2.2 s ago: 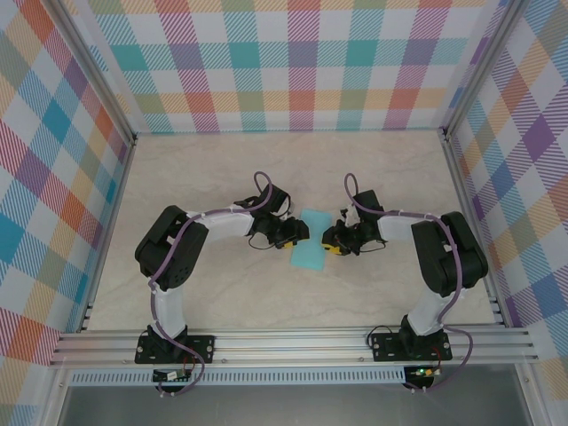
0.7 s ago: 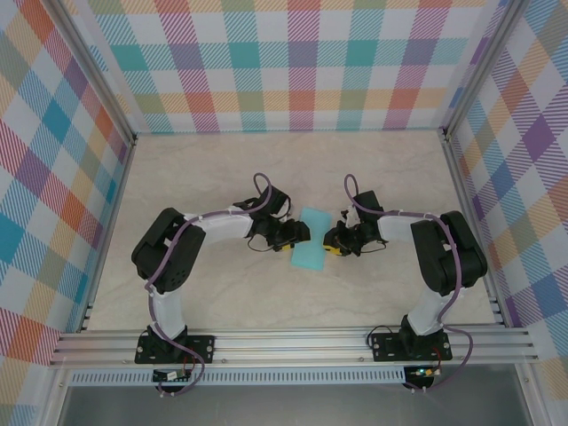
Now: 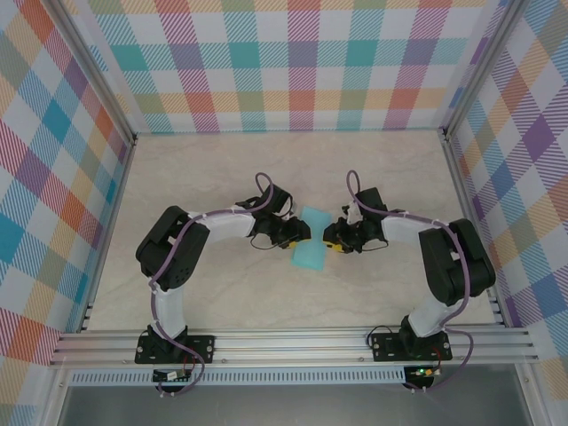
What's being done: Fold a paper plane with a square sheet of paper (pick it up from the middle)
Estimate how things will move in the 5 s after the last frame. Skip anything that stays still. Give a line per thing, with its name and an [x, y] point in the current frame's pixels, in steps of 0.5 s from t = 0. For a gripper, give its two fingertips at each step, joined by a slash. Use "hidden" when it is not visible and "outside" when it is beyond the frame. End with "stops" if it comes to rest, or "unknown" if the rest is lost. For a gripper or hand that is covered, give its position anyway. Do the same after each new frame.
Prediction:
robot's left gripper: [302, 243]/[310, 240] [304, 239]/[308, 237] [302, 239]/[309, 235] [303, 239]/[309, 235] [303, 239]/[309, 236] [305, 237]/[308, 236] [306, 236]/[308, 235] [306, 237]/[308, 235] [295, 235]/[306, 230] [285, 230]/[296, 225] [288, 235]/[297, 231]
robot's right gripper: [322, 241]/[328, 245] [303, 252]/[317, 251] [294, 265]/[312, 258] [288, 265]/[305, 255] [294, 260]/[304, 254] [297, 258]/[306, 253] [294, 262]/[307, 254] [300, 258]/[305, 255] [303, 251]/[305, 250] [313, 247]/[315, 246] [318, 247]/[321, 247]

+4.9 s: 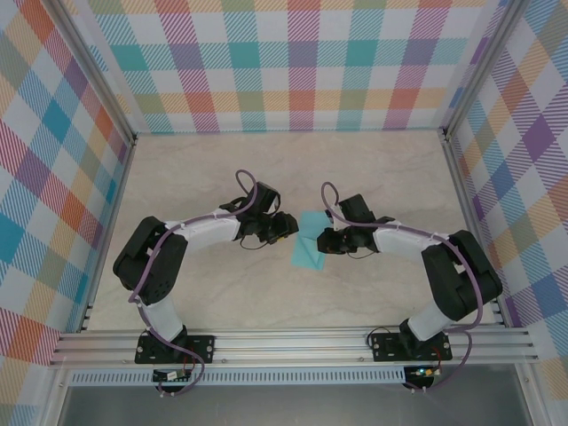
robot's left gripper: [287, 235]/[296, 230] [292, 234]/[300, 230] [296, 236]/[303, 232] [298, 238]/[305, 235] [301, 236]/[306, 234] [308, 237]/[312, 236] [310, 237]/[313, 235] [312, 235]/[312, 235] [314, 236]/[314, 236] [313, 240]/[313, 240] [310, 242]/[310, 242]

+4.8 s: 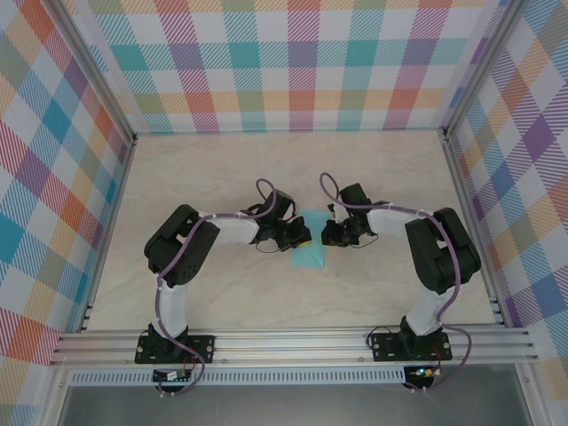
robot's right gripper: [323, 242]/[325, 242] [322, 242]/[326, 242] [318, 241]/[320, 241] [312, 256]/[313, 256] [316, 258]/[317, 259] [315, 258]/[317, 259] [319, 265]/[321, 266] [321, 266]/[322, 267] [316, 253]/[316, 253] [318, 260]/[318, 260] [321, 267]/[322, 268]

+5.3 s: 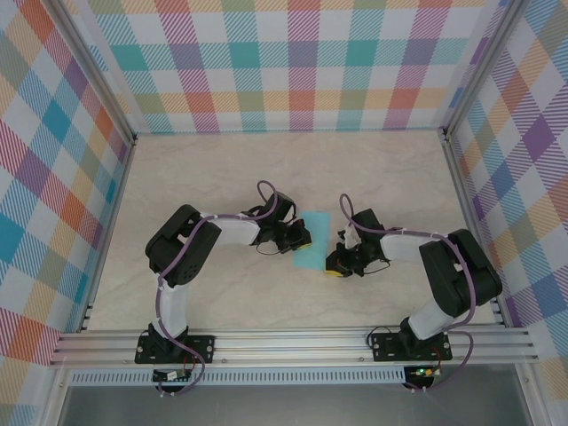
robot's left gripper: [311, 243]/[311, 243] [311, 243]/[311, 243] [311, 238]/[313, 237] [318, 247]/[318, 247] [314, 249]/[314, 249] [309, 245]/[309, 245] [301, 237]/[301, 237] [291, 228]/[291, 227] [310, 232]/[310, 232] [307, 243]/[307, 243] [307, 243]/[307, 243]
robot's right gripper: [325, 270]/[326, 271] [317, 258]/[318, 258] [318, 262]/[319, 262] [318, 262]/[319, 262] [319, 262]/[319, 262] [319, 262]/[319, 262] [319, 262]/[319, 262] [319, 261]/[319, 262] [319, 261]/[319, 261] [320, 259]/[320, 259] [311, 251]/[311, 251]

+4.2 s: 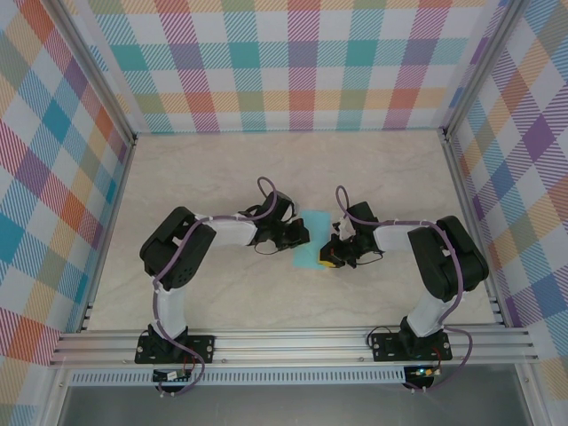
robot's right gripper: [319, 261]/[319, 261] [315, 248]/[315, 249] [311, 253]/[312, 254] [315, 260]/[316, 261] [323, 268]/[325, 268] [322, 249]/[329, 253] stops

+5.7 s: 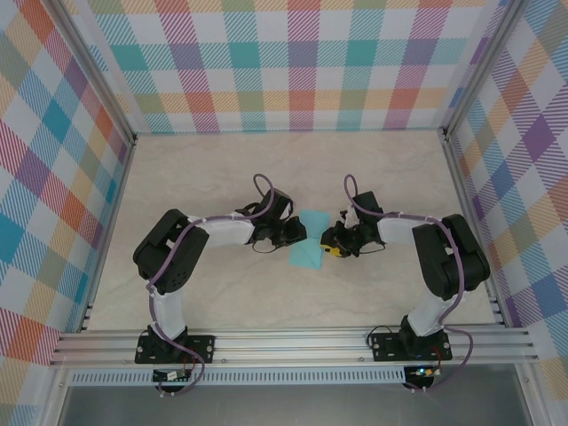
light blue folded paper: [310, 240] [310, 239] [310, 239] [315, 234] [322, 227] [325, 229] [324, 237] [322, 245] [322, 247] [319, 244] [319, 243]
robot's left gripper: [303, 238]/[305, 237] [299, 241]/[299, 241] [299, 241]/[299, 241] [300, 241]/[301, 241] [292, 226]/[297, 224] [258, 228]/[266, 225] [229, 233]/[238, 227] [226, 237]/[237, 231] [235, 242]/[245, 236] [238, 245]/[249, 239] [240, 245]/[252, 238]
robot's right gripper: [320, 245]/[326, 250] [319, 246]/[325, 250] [318, 246]/[323, 250] [317, 245]/[321, 248] [321, 242]/[322, 242] [354, 231]/[354, 231] [321, 252]/[325, 251] [299, 251]/[308, 252] [311, 262]/[315, 263] [305, 258]/[309, 260] [301, 230]/[311, 235]

